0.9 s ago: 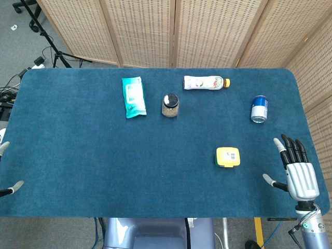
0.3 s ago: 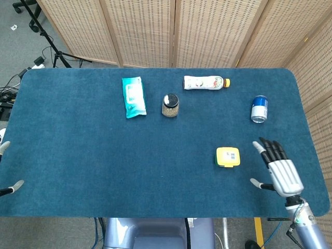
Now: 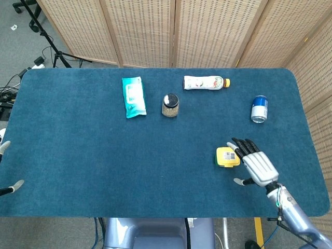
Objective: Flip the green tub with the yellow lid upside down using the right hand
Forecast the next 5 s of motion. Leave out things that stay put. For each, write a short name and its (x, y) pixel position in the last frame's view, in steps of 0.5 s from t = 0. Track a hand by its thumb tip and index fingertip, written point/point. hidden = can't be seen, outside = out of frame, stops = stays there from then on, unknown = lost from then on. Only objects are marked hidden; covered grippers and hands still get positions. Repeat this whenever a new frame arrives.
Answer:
green tub with yellow lid: (227, 157) (227, 157) (227, 157) (220, 157) (212, 150) (213, 152) (216, 156) stops
left robot hand: (23, 181)/(10, 141) (24, 179)/(10, 141) (24, 179)/(11, 140) (24, 179)/(11, 140) (27, 181)/(16, 142) (31, 182)/(21, 143) (31, 182)/(21, 143) (29, 182)/(19, 143) (27, 181)/(15, 142) stops
right robot hand: (234, 179)/(227, 143) (227, 171)/(217, 138) (220, 169)/(215, 147) (213, 167)/(211, 146) (203, 159)/(208, 140) (207, 160)/(210, 140) (217, 158)/(216, 130) (220, 168)/(214, 134) (219, 170)/(211, 136) (210, 170)/(203, 140) (208, 166)/(205, 142)

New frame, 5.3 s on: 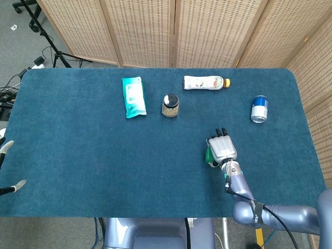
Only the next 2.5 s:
green tub with yellow lid: (216, 155) (210, 154) (206, 149) (212, 147) (219, 149) (225, 146)
left robot hand: (26, 181)/(13, 141) (27, 181)/(15, 141) (30, 181)/(19, 142) (33, 181)/(24, 143) stops
right robot hand: (209, 163)/(208, 144) (204, 162)/(203, 142) (199, 157)/(202, 138) (203, 153)/(210, 136) (214, 153)/(218, 134) (229, 148)/(226, 122)

